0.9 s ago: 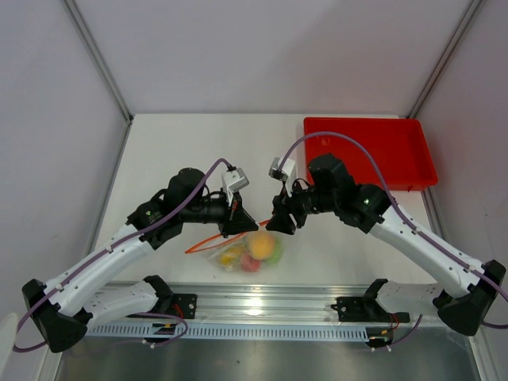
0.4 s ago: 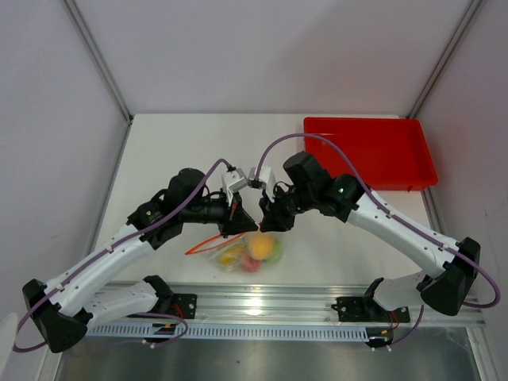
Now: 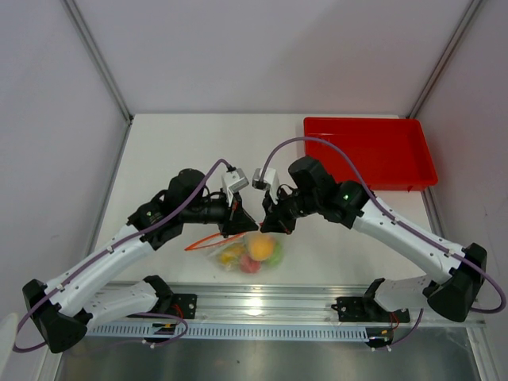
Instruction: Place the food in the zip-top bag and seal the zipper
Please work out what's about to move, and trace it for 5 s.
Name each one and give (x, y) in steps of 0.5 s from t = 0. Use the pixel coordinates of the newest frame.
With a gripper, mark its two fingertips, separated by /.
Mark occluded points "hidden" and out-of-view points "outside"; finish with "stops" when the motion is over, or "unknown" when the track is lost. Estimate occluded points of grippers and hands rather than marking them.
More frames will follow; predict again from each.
clear zip-top bag with orange zipper: (244, 248) (248, 247) (251, 244) (254, 242) (256, 242) (257, 241) (255, 241) (252, 234) (248, 211) (244, 196) (243, 191)
orange fruit: (261, 247) (267, 245) (269, 242) (273, 241) (277, 242) (278, 242) (274, 242) (265, 238) (256, 216) (251, 200) (249, 193)
yellow-green mango: (231, 255) (236, 254) (238, 253) (240, 249) (243, 248) (244, 247) (240, 248) (233, 250) (229, 236) (226, 220) (225, 212)
red peach: (251, 262) (256, 262) (257, 259) (259, 258) (262, 258) (262, 257) (259, 258) (253, 257) (251, 236) (245, 217) (243, 207)
green apple: (272, 254) (278, 253) (280, 251) (282, 251) (285, 253) (285, 252) (282, 253) (275, 254) (271, 234) (266, 218) (264, 212)
robot's left gripper: (258, 226)/(258, 226) (256, 225)/(256, 225) (248, 225)/(248, 225) (239, 225)/(239, 225) (229, 227)/(229, 227) (217, 228)/(217, 228) (211, 229)/(212, 229) (215, 220)/(215, 220) (213, 186)/(213, 186) (218, 163)/(218, 163) (218, 164)/(218, 164)
robot's right gripper: (262, 229)/(262, 229) (268, 225)/(268, 225) (272, 221)/(272, 221) (279, 220)/(279, 220) (287, 220)/(287, 220) (288, 220)/(288, 220) (287, 222)/(287, 222) (273, 213)/(273, 213) (259, 181)/(259, 181) (258, 167)/(258, 167) (259, 170)/(259, 170)

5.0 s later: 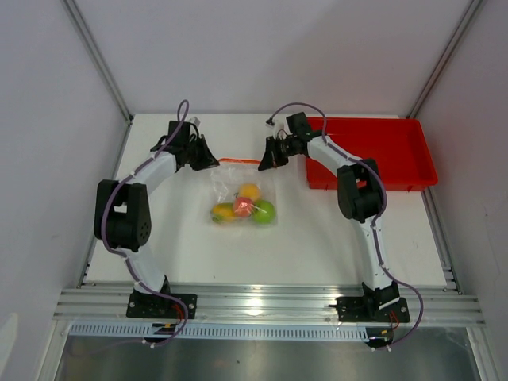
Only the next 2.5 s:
robot's left gripper: (217, 164)/(217, 164) (213, 166)/(221, 162) (203, 166)/(217, 160) (184, 158)/(203, 149) (182, 157)/(204, 147) (204, 192)/(223, 191)
robot's right gripper: (259, 170)/(259, 170) (256, 169)/(259, 169) (254, 166)/(268, 164) (260, 165)/(278, 163) (274, 160)/(296, 156) (299, 209)/(324, 205)

